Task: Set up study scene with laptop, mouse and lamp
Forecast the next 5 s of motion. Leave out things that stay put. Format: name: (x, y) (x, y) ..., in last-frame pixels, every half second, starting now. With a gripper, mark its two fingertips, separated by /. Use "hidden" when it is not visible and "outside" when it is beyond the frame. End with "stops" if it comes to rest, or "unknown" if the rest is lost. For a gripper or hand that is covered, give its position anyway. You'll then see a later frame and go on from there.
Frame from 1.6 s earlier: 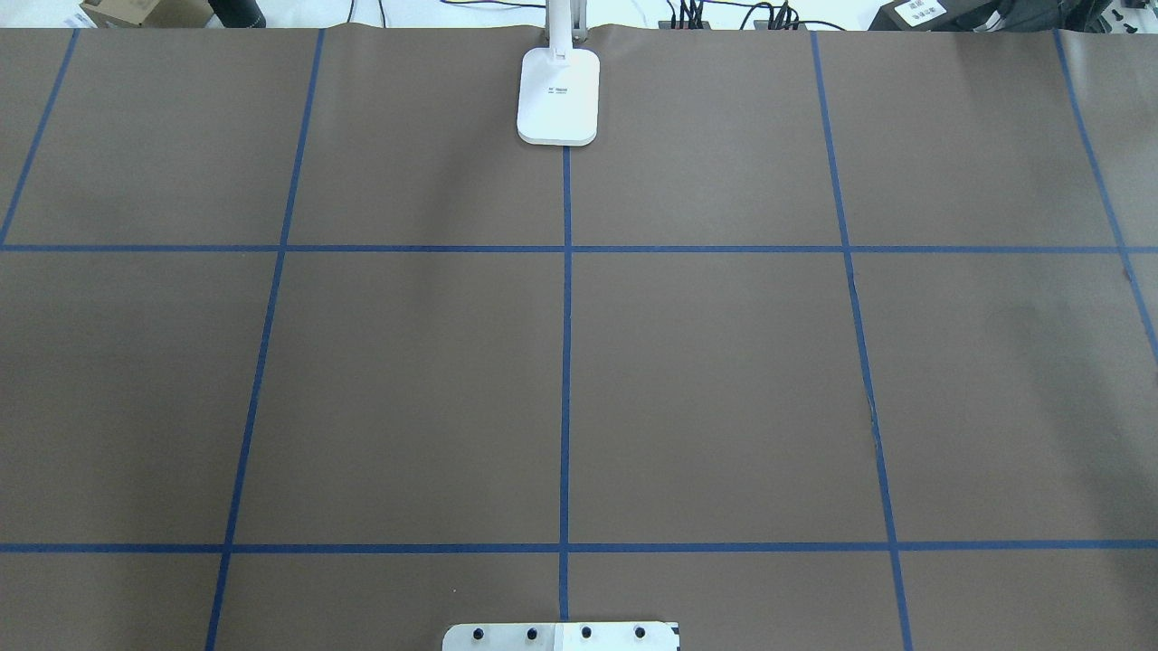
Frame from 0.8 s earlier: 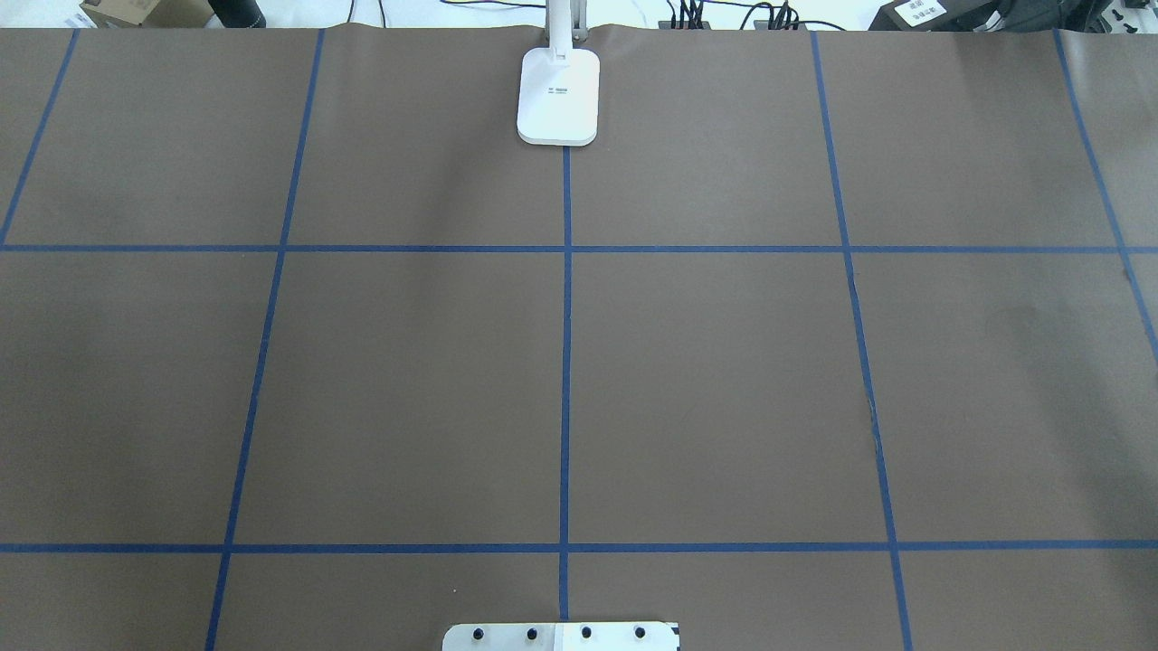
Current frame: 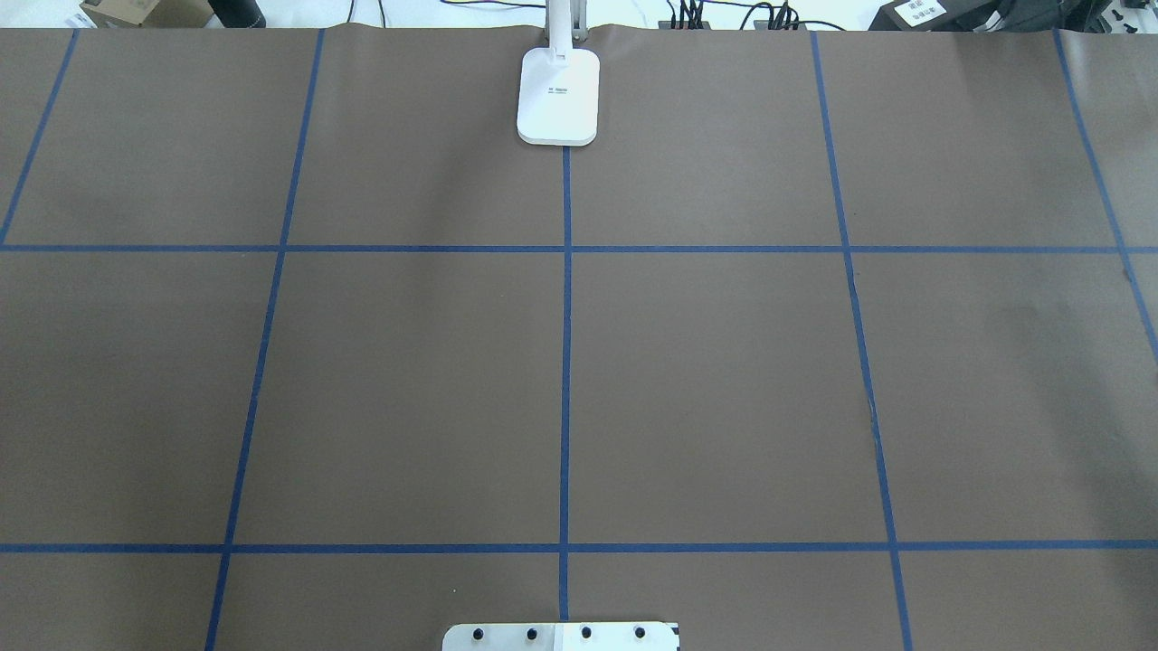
open grey laptop: hidden hidden hidden hidden hidden (101, 244) (252, 276) (348, 295) (369, 317) (384, 338) (399, 360)
robot's left gripper: outside outside outside outside outside outside (167, 141)/(169, 136) (290, 170)/(291, 166) (332, 221)/(333, 217) (343, 251)/(345, 247) (362, 245)/(363, 241)

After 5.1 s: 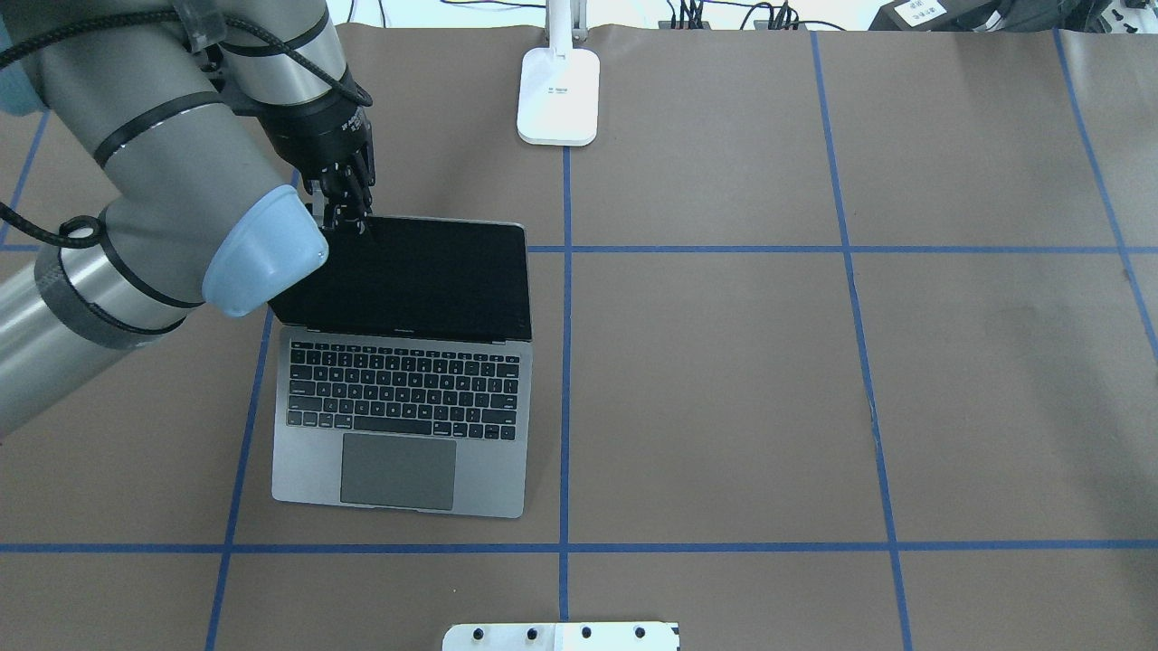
open grey laptop: (402, 363) (413, 342) (414, 334) (416, 325) (416, 321) stops
robot's left gripper: (368, 241)/(369, 237) (386, 226)/(387, 222) (391, 220)/(391, 216) (394, 214)/(394, 210) (393, 214)/(394, 205) (383, 225)/(391, 174) (353, 195)/(366, 127) (237, 194)/(280, 129) (127, 209)/(200, 162) (80, 218)/(165, 184) (89, 209)/(173, 176)

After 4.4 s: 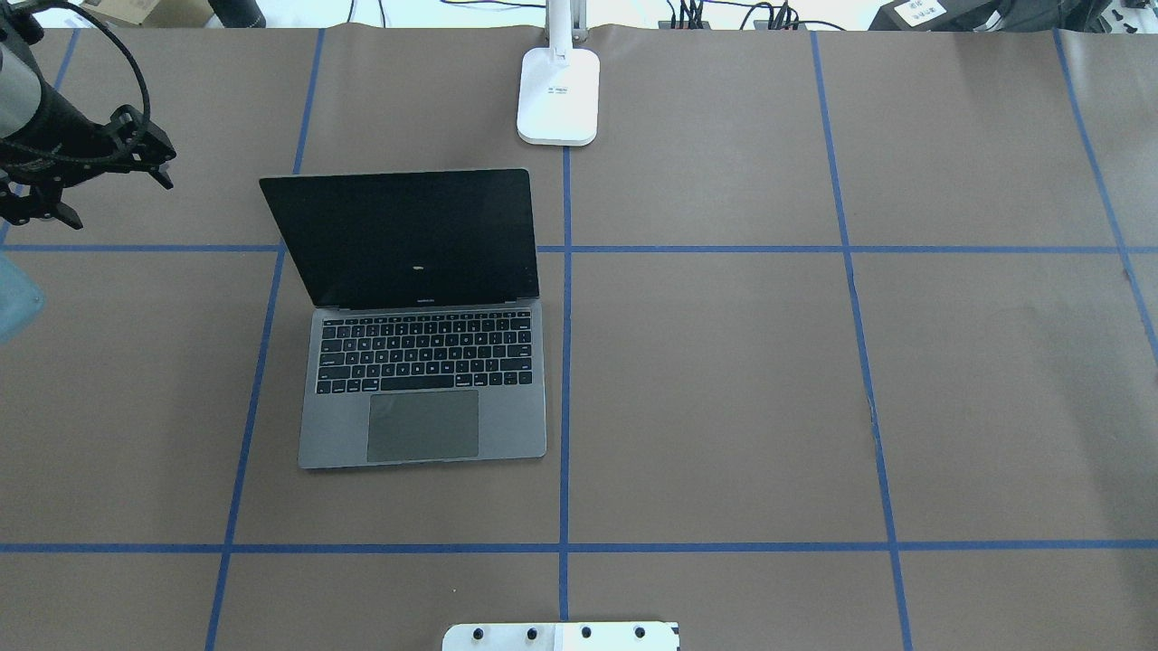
robot's left gripper: (83, 218)/(167, 182) (86, 211)/(171, 178) (70, 224)/(156, 203) (19, 258)/(106, 255) outside/(76, 282) stops

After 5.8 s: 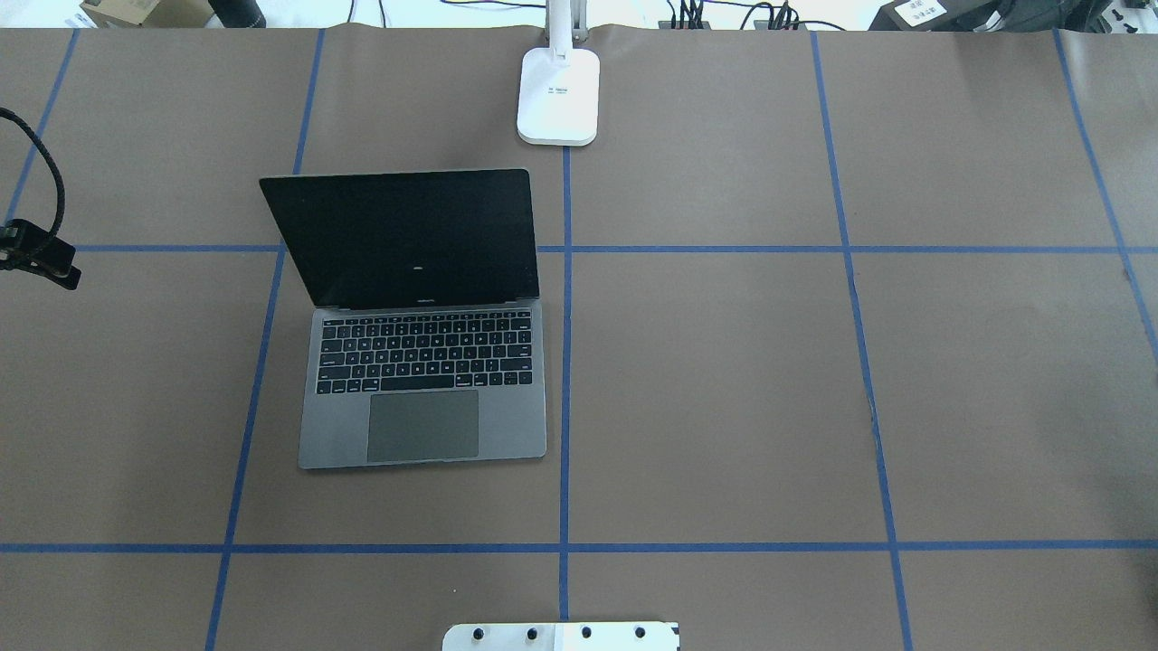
black mouse pad: hidden hidden hidden (1051, 436) (973, 420) (885, 402) (798, 384) (748, 388) (710, 395) (671, 396) (645, 391)
robot's left gripper: outside/(73, 281) outside/(71, 281) outside/(71, 282) outside/(60, 294) outside/(2, 355) outside outside stops
robot's right gripper: outside outside outside (1089, 402)/(1090, 402) (974, 366)/(974, 366) (901, 347)/(901, 347) (813, 334)/(814, 334) (734, 348)/(735, 348) (686, 358)/(686, 358) (639, 349)/(639, 349) (620, 333)/(620, 333)

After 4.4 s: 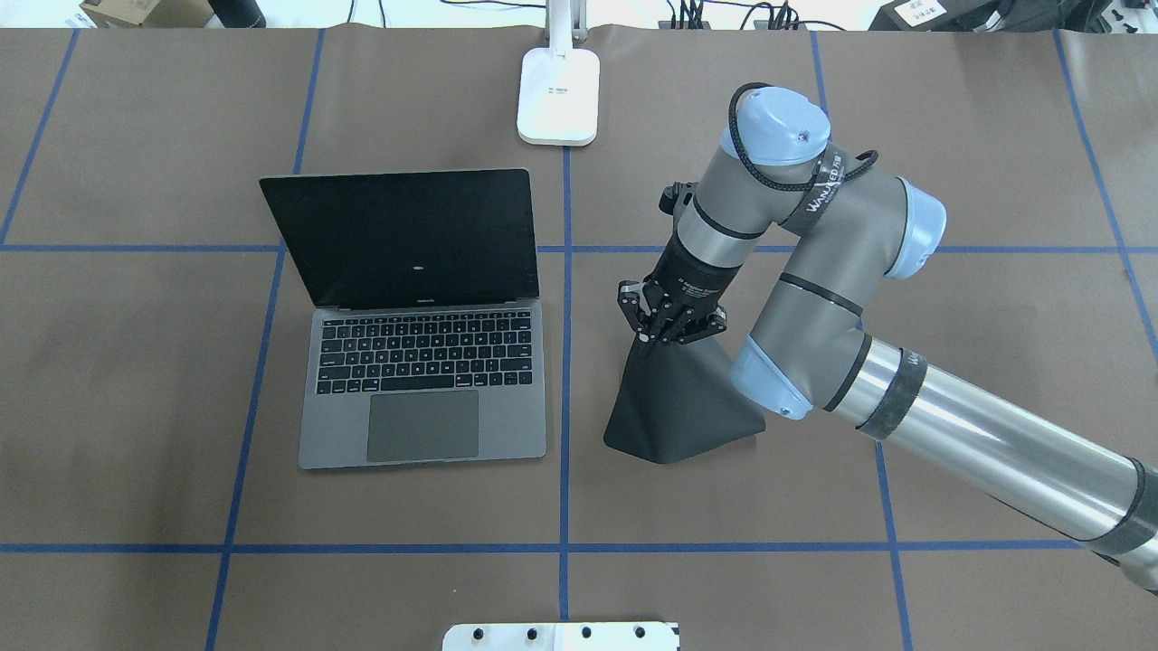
black mouse pad: (680, 398) (647, 392) (639, 389) (637, 392) (638, 397) (638, 400) (643, 402) (654, 405) (658, 403) (655, 398) (650, 387)
robot's right gripper: (646, 352)/(647, 352) (621, 336)/(621, 336) (618, 330)/(618, 330) (620, 330)/(621, 330) (626, 335)/(627, 335) (625, 338)/(626, 338) (638, 340)/(638, 340) (641, 345)/(642, 345) (641, 348)/(641, 347) (630, 343)/(630, 342) (620, 333)/(620, 332)

